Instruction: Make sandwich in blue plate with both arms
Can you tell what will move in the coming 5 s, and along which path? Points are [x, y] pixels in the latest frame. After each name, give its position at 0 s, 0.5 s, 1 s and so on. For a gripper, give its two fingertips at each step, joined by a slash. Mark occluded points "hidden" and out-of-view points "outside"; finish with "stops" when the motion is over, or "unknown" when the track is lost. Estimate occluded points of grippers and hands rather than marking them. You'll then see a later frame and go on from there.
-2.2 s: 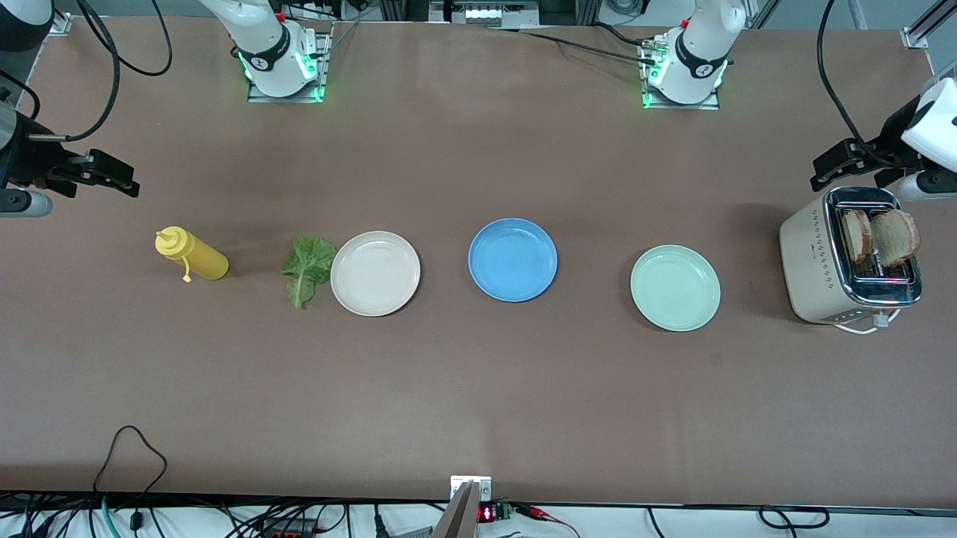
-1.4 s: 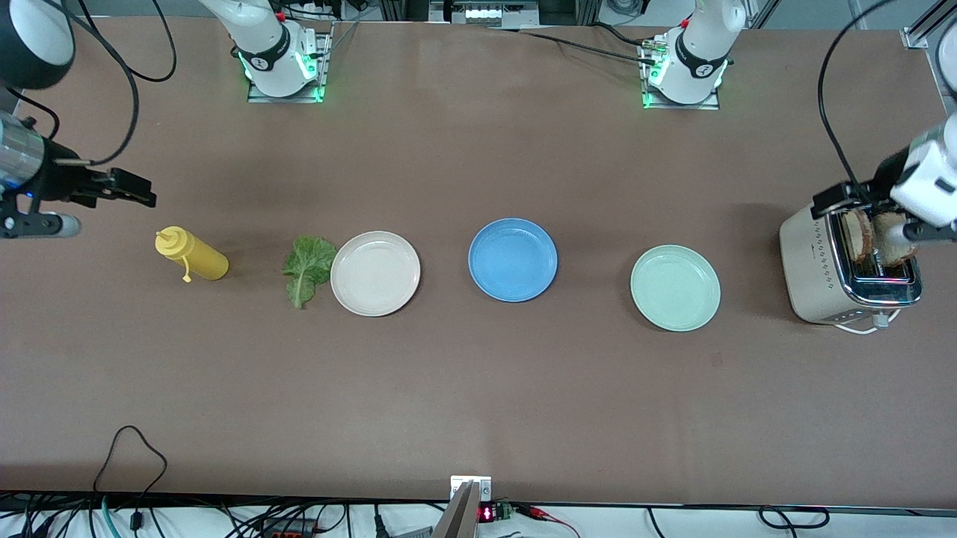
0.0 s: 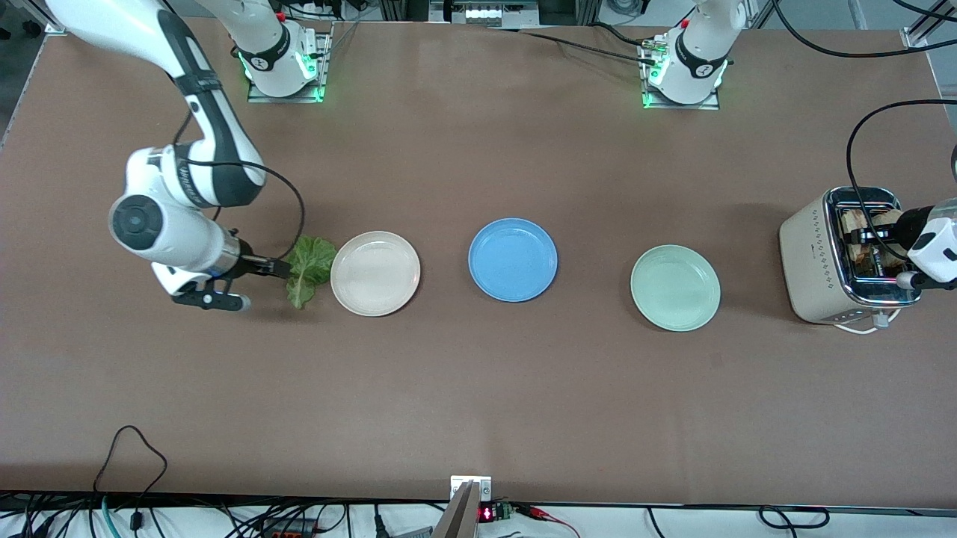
slice of bread: [854, 238] [855, 228] [832, 201] [732, 215] [632, 230] [540, 244] [513, 243] [501, 242] [506, 248] [511, 255] [513, 257]
green lettuce leaf: [308, 269] [308, 269] [308, 269] [308, 267] [308, 266] [308, 265] [304, 262] [298, 252] [310, 240] [367, 227] [453, 236]
robot's left gripper: [846, 241]/[858, 240] [872, 225]/[877, 225] [849, 197]/[853, 198] [703, 223]/[706, 224] [597, 233]/[599, 234] [547, 244]/[549, 245] [512, 241]/[514, 242] [508, 242]/[510, 243] [512, 251]/[520, 251] [548, 271]/[571, 274] [599, 267]/[636, 277]
robot's right gripper: [241, 269]/[283, 275] [276, 276]/[314, 282] [281, 280]/[318, 285] [284, 281]/[315, 286] [294, 283]/[307, 285] [298, 284]/[300, 285] [292, 287]/[295, 287] [279, 279]/[282, 279] [284, 263]/[287, 264] [337, 256]/[339, 257] [435, 254]/[437, 256]

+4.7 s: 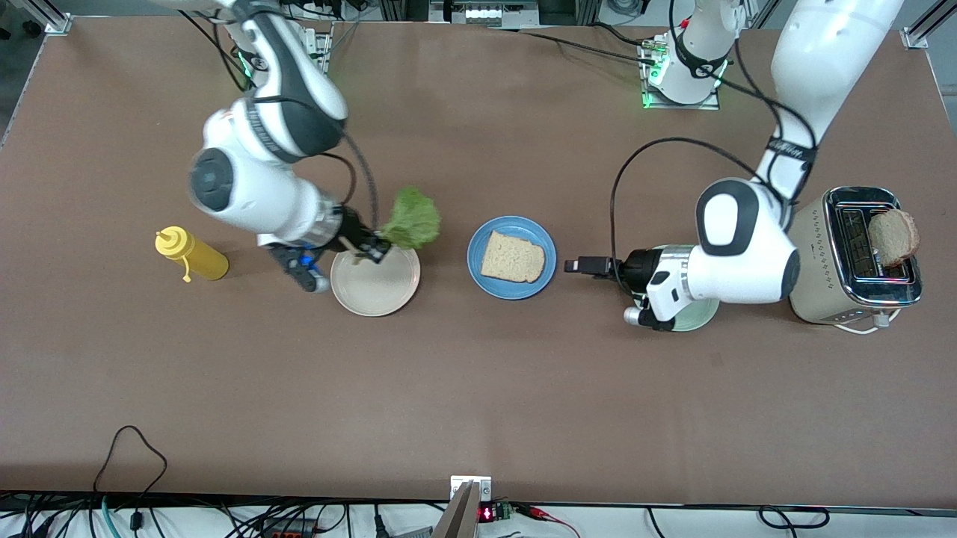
green lettuce leaf: [410, 220] [492, 251] [519, 268] [529, 266] [529, 269] stops
robot's left gripper: [565, 268]/[591, 275] [632, 267]/[675, 277] [753, 280]/[811, 283] [836, 243]/[900, 241] [820, 221]/[882, 219] [819, 218]/[880, 216] stops
robot's right gripper: [385, 248]/[387, 249] [462, 268]/[463, 270] [492, 283]/[493, 285] [504, 279]/[505, 281] [504, 277]/[507, 285] [475, 269]/[491, 301] [397, 266]/[422, 301] [310, 261]/[344, 289] [235, 234]/[276, 249] [188, 201]/[237, 204] [152, 208]/[197, 192]

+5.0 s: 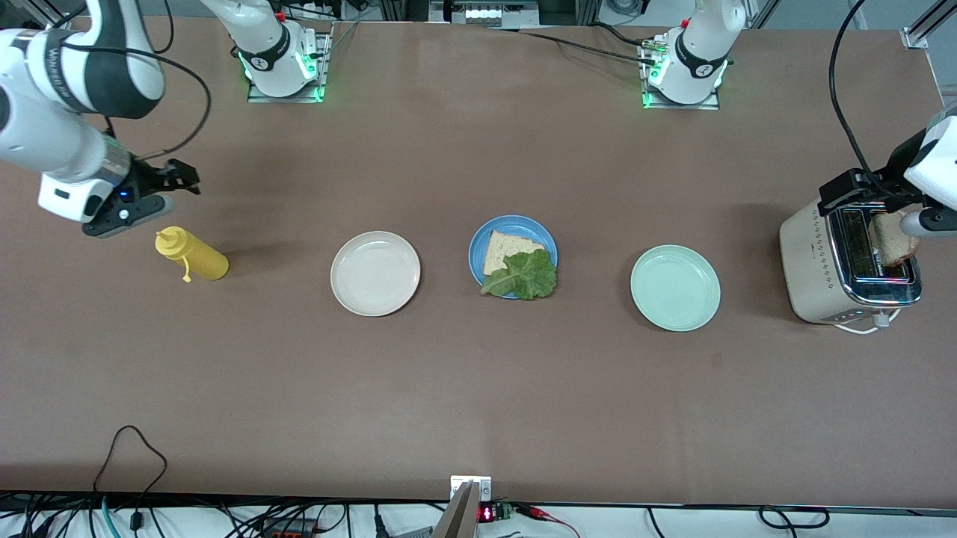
yellow mustard bottle: [193, 254] [193, 254] [193, 254] [193, 254] [193, 254] [193, 254] [193, 254] [196, 256] [197, 258] [200, 267] [207, 271]
robot's right gripper: [149, 209]/[194, 191] [93, 221]/[131, 189] [94, 237]/[124, 202] [121, 252]/[147, 217] [139, 263]/[161, 229] [148, 275]/[169, 240] [171, 279]/[189, 244] [190, 282]/[205, 245] [202, 286]/[216, 249] [215, 287]/[224, 261] [207, 300]/[217, 276]

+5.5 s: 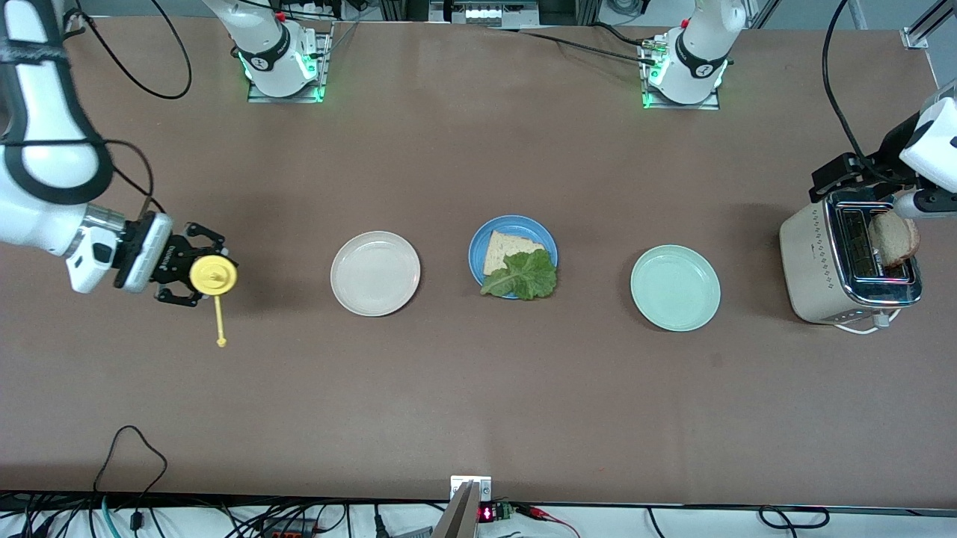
yellow mustard bottle: [212, 275] [279, 257] [346, 238] [413, 220] [427, 227] [440, 233] [369, 235] [280, 235] [211, 233] [193, 239] [182, 253]
robot's left gripper: [812, 200]/[871, 198] [808, 199]/[867, 197] [808, 199]/[867, 197] [808, 199]/[867, 197] [809, 199]/[868, 197] [809, 199]/[868, 197] [810, 197]/[868, 195] [805, 205]/[863, 203] [873, 234]/[926, 224] [896, 242]/[946, 238] [893, 240]/[940, 243]
robot's right gripper: [226, 293]/[237, 268] [279, 280]/[294, 256] [341, 256]/[356, 233] [402, 239]/[410, 218] [432, 245]/[437, 226] [433, 251]/[438, 232] [368, 263]/[380, 242] [271, 257]/[282, 232] [210, 256]/[217, 230] [208, 261]/[213, 237] [201, 267]/[207, 244]

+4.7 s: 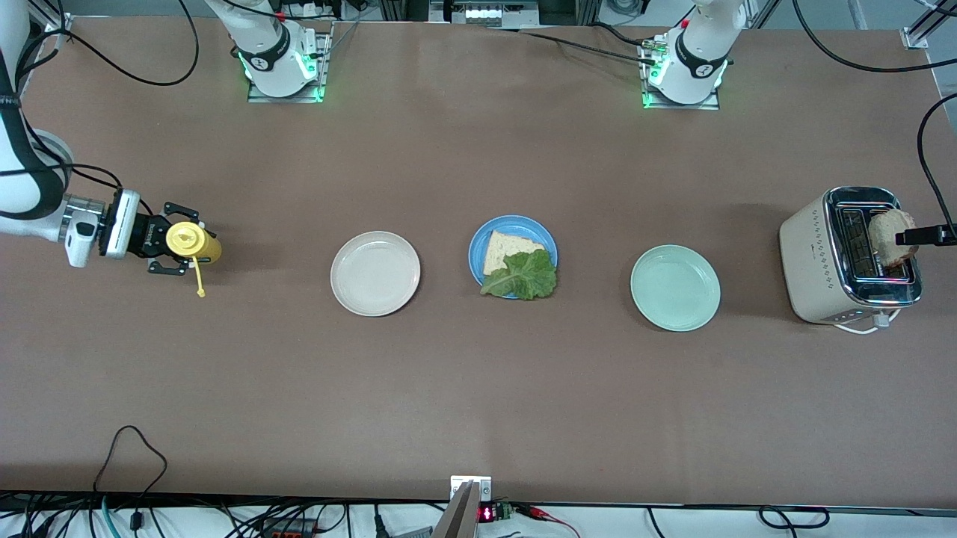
slice of bread: [890, 238] [890, 238] [893, 222] [897, 206] [831, 207] [666, 229] [601, 236] [556, 239] [511, 243] [506, 247] [515, 252]
yellow mustard bottle: [194, 242] [177, 258] [176, 261] [175, 264] [174, 264] [172, 261] [169, 260] stops
robot's left gripper: [898, 242]/[946, 240] [889, 238]/[933, 242] [893, 240]/[903, 241] [921, 218]/[927, 219] [856, 194]/[862, 195] [673, 229]/[677, 230] [560, 237]/[565, 238] [514, 244]/[518, 244] [511, 239]/[514, 240] [515, 246]/[518, 246] [526, 260]/[545, 263]
robot's right gripper: [212, 261]/[217, 238] [195, 275]/[202, 253] [194, 281]/[201, 260] [194, 281]/[200, 261] [188, 287]/[198, 253] [182, 289]/[194, 252] [175, 290]/[188, 253] [148, 287]/[163, 249] [142, 283]/[157, 245] [126, 273]/[142, 234] [91, 257]/[108, 215]

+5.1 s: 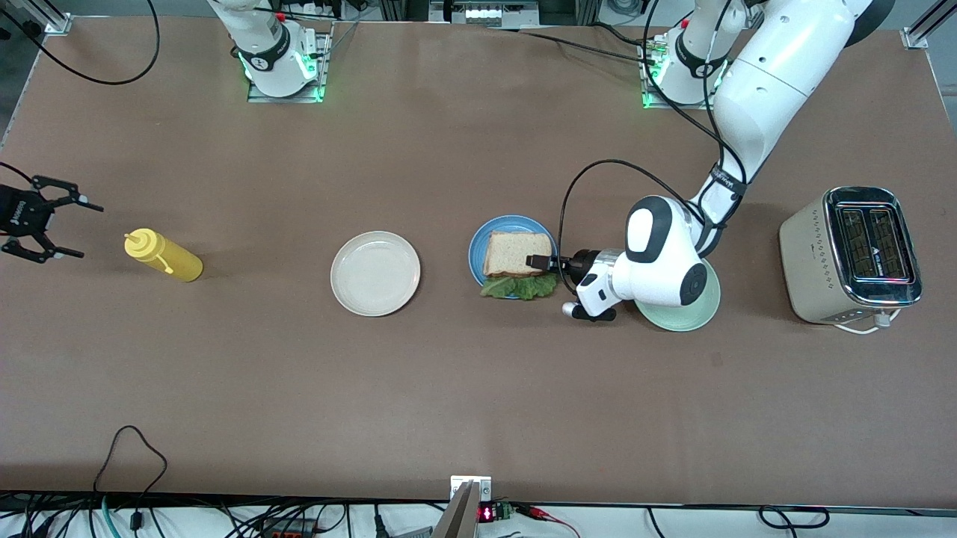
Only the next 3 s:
robot's left gripper: [526, 262]/[548, 265] [540, 258]/[570, 264] [629, 263]/[669, 274] [713, 276]/[764, 283] [818, 241]/[878, 240] [819, 221]/[880, 219] [808, 203]/[867, 201]
robot's right gripper: [84, 253]/[102, 211] [23, 228]/[57, 185] [21, 203]/[72, 178] [42, 190]/[98, 190] [69, 190]/[125, 191] [77, 190]/[133, 190] [87, 188]/[144, 190]

